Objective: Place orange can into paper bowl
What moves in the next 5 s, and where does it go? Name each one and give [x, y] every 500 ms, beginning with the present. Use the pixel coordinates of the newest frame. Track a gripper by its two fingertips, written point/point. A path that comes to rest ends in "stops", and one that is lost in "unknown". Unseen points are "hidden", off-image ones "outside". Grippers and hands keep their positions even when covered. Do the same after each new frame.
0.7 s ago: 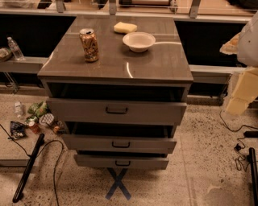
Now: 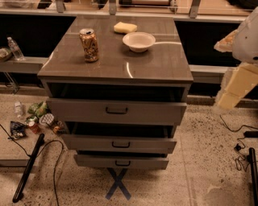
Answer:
orange soda can: [90, 45] [90, 45] [90, 45] [90, 45] [90, 45] [90, 45] [90, 45] [90, 45] [90, 45] [90, 44] [93, 40]
robot gripper: [218, 110]/[216, 47] [190, 91]/[199, 38] [162, 71]/[182, 29] [155, 67]/[176, 28] [138, 53]/[160, 25] [112, 33]/[130, 18] [98, 29]/[112, 16] [87, 32]/[101, 20] [77, 37]/[89, 27] [74, 38]/[84, 30] [78, 33]/[86, 26]

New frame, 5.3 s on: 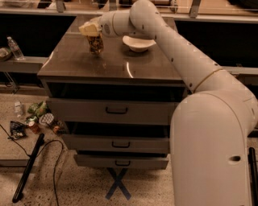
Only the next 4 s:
orange soda can: [94, 38] [110, 25] [129, 17] [139, 26] [141, 32] [140, 31] [141, 30] [142, 36] [141, 35]
robot gripper: [81, 30]/[88, 24] [97, 16]/[103, 10] [117, 7]/[122, 2] [128, 16]/[134, 12] [131, 22]/[136, 18] [130, 22]/[136, 18] [130, 19]/[135, 15] [132, 14]/[140, 8] [142, 11]/[151, 5]

